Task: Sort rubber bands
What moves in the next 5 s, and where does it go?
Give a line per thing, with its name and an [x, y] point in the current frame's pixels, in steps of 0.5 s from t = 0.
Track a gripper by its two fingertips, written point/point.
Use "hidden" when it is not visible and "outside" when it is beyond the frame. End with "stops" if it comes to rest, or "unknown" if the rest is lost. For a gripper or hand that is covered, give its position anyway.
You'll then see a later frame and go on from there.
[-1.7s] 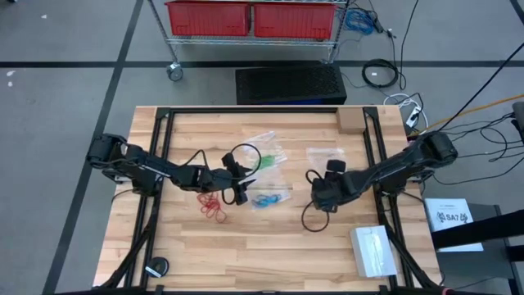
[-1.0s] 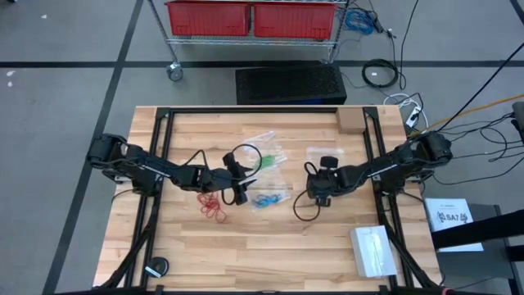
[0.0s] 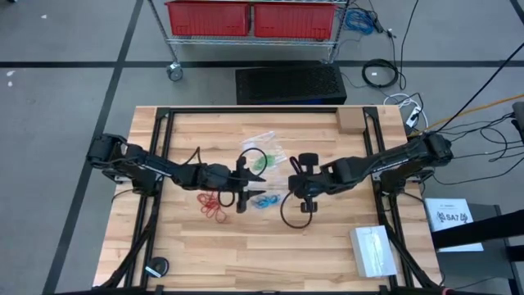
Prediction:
robot's left gripper: [265, 181]/[266, 192] [275, 177]/[275, 188] [279, 178]/[279, 184] [280, 180]/[280, 180] [279, 180]/[279, 180] [279, 180]/[279, 180] [280, 179]/[280, 179] [278, 176]/[278, 176] [277, 174]/[277, 174] [276, 172]/[276, 172] [275, 169]/[275, 169]
robot's right gripper: [294, 182]/[294, 182] [290, 181]/[290, 181] [290, 181]/[290, 181] [289, 181]/[289, 181] [283, 183]/[284, 177] [281, 181]/[282, 176] [281, 180]/[281, 179] [292, 183]/[292, 183] [305, 187]/[305, 187] [314, 189]/[314, 189] [312, 194]/[313, 189]

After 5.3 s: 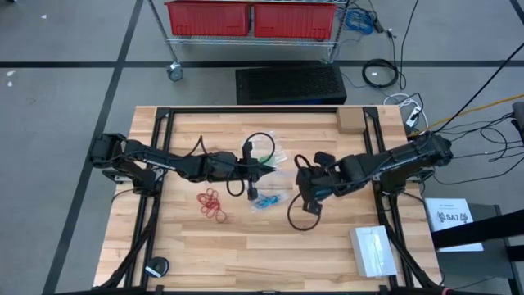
robot's right gripper: [304, 187]/[306, 179] [292, 171]/[292, 171] [290, 172]/[290, 172] [290, 176]/[290, 176] [290, 176]/[290, 176] [290, 174]/[290, 174] [291, 173]/[291, 173] [292, 171]/[292, 171] [291, 171]/[291, 171] [289, 171]/[289, 171] [285, 175]/[285, 175]

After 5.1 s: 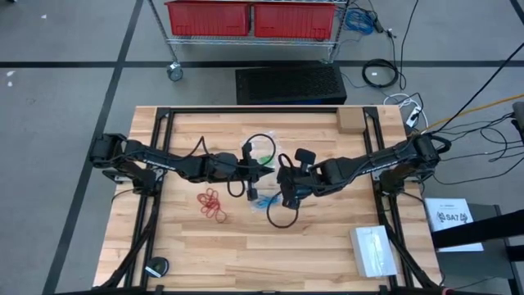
empty clear zip bag: [291, 180] [287, 182] [285, 181] [282, 180] [277, 179] [273, 177] [268, 172] [267, 171] stops
robot's left gripper: [274, 170]/[274, 170] [273, 173]/[273, 173] [273, 173]/[273, 173] [269, 174]/[269, 174] [268, 174]/[268, 174] [269, 173]/[269, 173] [264, 169]/[264, 169] stops
robot's right gripper: [284, 176]/[284, 176] [285, 169]/[285, 169] [275, 180]/[276, 178] [273, 176]/[277, 167] [270, 173]/[270, 173] [267, 171]/[268, 168] [264, 172]/[266, 164] [262, 168]/[262, 167] [263, 159]/[263, 158] [262, 169]/[265, 159] [261, 172]/[262, 164]

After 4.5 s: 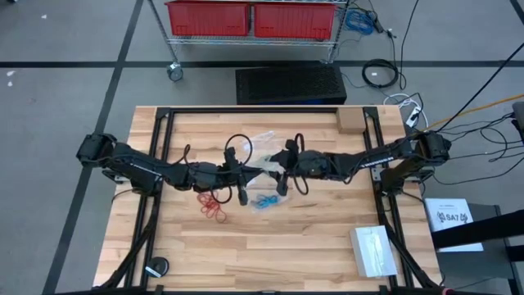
empty clear zip bag: [266, 171] [264, 170] [262, 168] [248, 156] [237, 146] [232, 138] stops
red rubber band: [215, 209] [215, 209] [215, 209] [215, 209] [215, 209] [215, 209] [215, 209] [216, 207] [217, 203] [218, 199] [219, 197]
red rubber band: [211, 204] [211, 204] [211, 204] [211, 204] [211, 204] [211, 204] [211, 204] [213, 202] [214, 199] [215, 193] [216, 191]
robot's left gripper: [263, 170]/[263, 170] [264, 168]/[264, 168] [252, 162]/[252, 162] [233, 151]/[233, 151] [218, 140]/[218, 140] [214, 137]/[214, 137] stops
robot's right gripper: [262, 169]/[265, 159] [261, 172]/[262, 164] [267, 168]/[270, 156] [262, 185]/[264, 173] [231, 206]/[231, 195] [215, 212]/[213, 203] [216, 208]/[216, 207] [210, 204]/[210, 204] [212, 199]/[212, 199] [217, 190]/[217, 190] [217, 188]/[217, 181]

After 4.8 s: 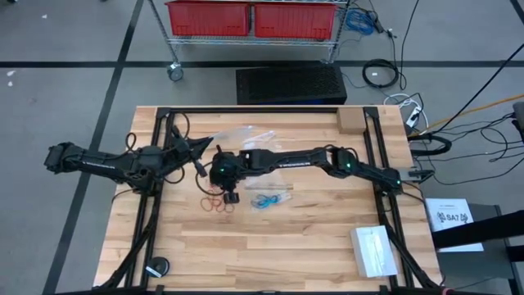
red rubber band: [216, 190] [217, 192] [217, 195] [218, 196] [219, 195] [224, 191] [226, 196] [228, 201] stops
robot's right gripper: [217, 185]/[217, 183] [224, 186]/[223, 176] [225, 192]/[224, 184] [227, 192]/[227, 188] [227, 191]/[227, 191] [226, 185]/[226, 185] [224, 192]/[223, 190] [235, 196]/[232, 186] [233, 207]/[231, 198] [233, 202]/[233, 195] [233, 198]/[233, 197]

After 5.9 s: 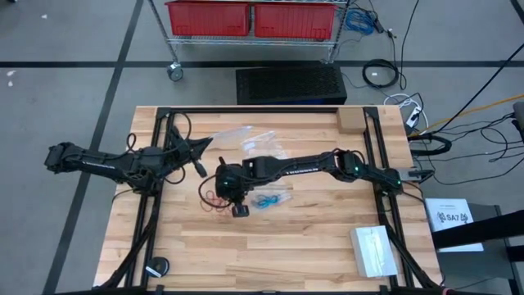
empty clear zip bag: [231, 138] [231, 138] [231, 138] [231, 138] [231, 141] [231, 142] [231, 142] [235, 150] [239, 159] [241, 162] [242, 163]
red rubber band: [227, 203] [232, 215] [230, 221] [231, 221] [232, 221] [233, 221] [237, 220] stops
red rubber band: [228, 201] [231, 211] [229, 216] [229, 216] [229, 216] [229, 215] [232, 207] [236, 181] [238, 156] [243, 152] [244, 152]
robot's left gripper: [212, 138]/[212, 138] [212, 138]/[212, 138] [212, 138]/[212, 138] [212, 138]/[212, 138] [213, 140]/[213, 140] [213, 141]/[213, 141] [213, 141]/[213, 141] [218, 149]/[218, 149] [221, 155]/[221, 155] stops
robot's right gripper: [226, 199]/[226, 199] [233, 219]/[232, 218] [242, 212]/[240, 202] [244, 218]/[242, 208] [245, 215]/[245, 213] [242, 208]/[242, 208] [239, 204]/[239, 204] [237, 171]/[237, 171] [245, 148]/[245, 147] [248, 143]/[248, 143] [249, 140]/[249, 140]

